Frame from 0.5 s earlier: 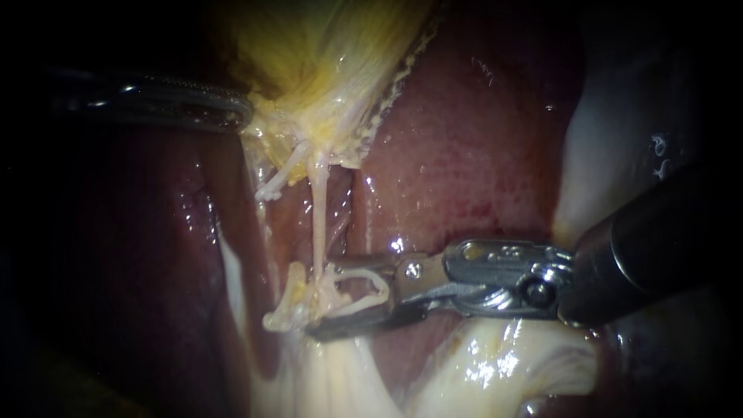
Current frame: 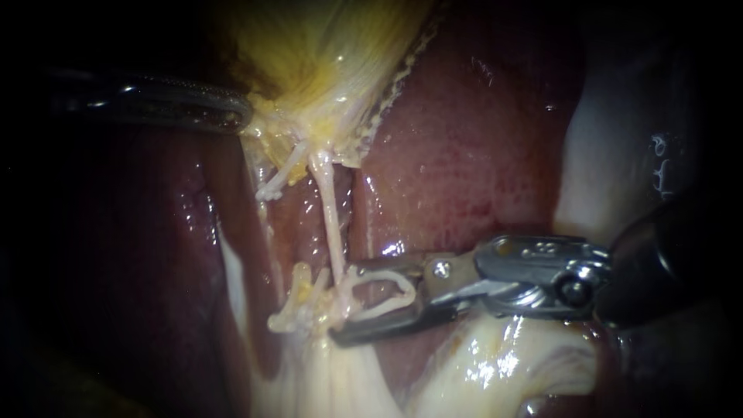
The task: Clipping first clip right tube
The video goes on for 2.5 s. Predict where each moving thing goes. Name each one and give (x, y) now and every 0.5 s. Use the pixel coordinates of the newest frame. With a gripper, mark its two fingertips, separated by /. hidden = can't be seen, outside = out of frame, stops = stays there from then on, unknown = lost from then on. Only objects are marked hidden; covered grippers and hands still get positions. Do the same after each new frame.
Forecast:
white surgical clip: (378, 295) (401, 281) (373, 264) (349, 293) (348, 302) (341, 297)
right gripper: (347, 266)/(333, 338) (368, 255)/(354, 319) (340, 243)/(331, 298) (315, 277)/(306, 334) (311, 297)/(304, 337) (301, 301)/(293, 318)

